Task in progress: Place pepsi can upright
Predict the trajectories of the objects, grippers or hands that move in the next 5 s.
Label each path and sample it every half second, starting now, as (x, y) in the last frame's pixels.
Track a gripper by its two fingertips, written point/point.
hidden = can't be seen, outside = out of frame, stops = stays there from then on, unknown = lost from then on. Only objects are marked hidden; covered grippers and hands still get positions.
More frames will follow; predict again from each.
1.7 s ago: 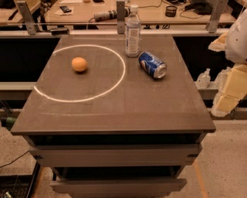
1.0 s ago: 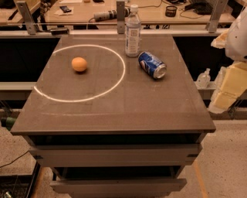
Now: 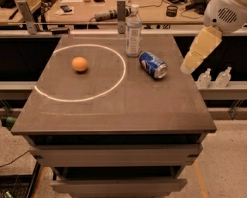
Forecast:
blue Pepsi can: (152, 65) (152, 65) (152, 65) (152, 65) (152, 65) (152, 65) (152, 65) (153, 65) (156, 64) (159, 63) (166, 54)
robot gripper with yellow fingers: (186, 72)/(210, 33) (172, 64)/(202, 34) (158, 57)/(194, 35) (147, 53)/(187, 38) (141, 58)/(180, 44) (136, 63)/(173, 50) (136, 68)/(168, 55) (139, 71)/(165, 58) (146, 70)/(162, 59) (148, 69)/(164, 58) (153, 59)/(166, 47)

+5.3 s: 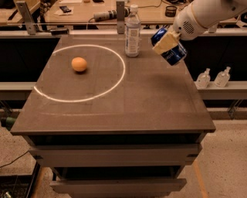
blue Pepsi can: (169, 46) (164, 40) (156, 40) (150, 46) (149, 52) (149, 53) (148, 55) (147, 60) (145, 65) (143, 68) (142, 71)
robot gripper with yellow fingers: (154, 51)/(166, 36) (150, 45)/(161, 30) (145, 46)/(154, 30) (141, 53)/(149, 35) (140, 58)/(147, 40) (141, 59)/(147, 41) (139, 60)/(146, 42) (138, 64)/(145, 47) (136, 69)/(143, 53) (134, 72)/(141, 56) (132, 75)/(140, 59)

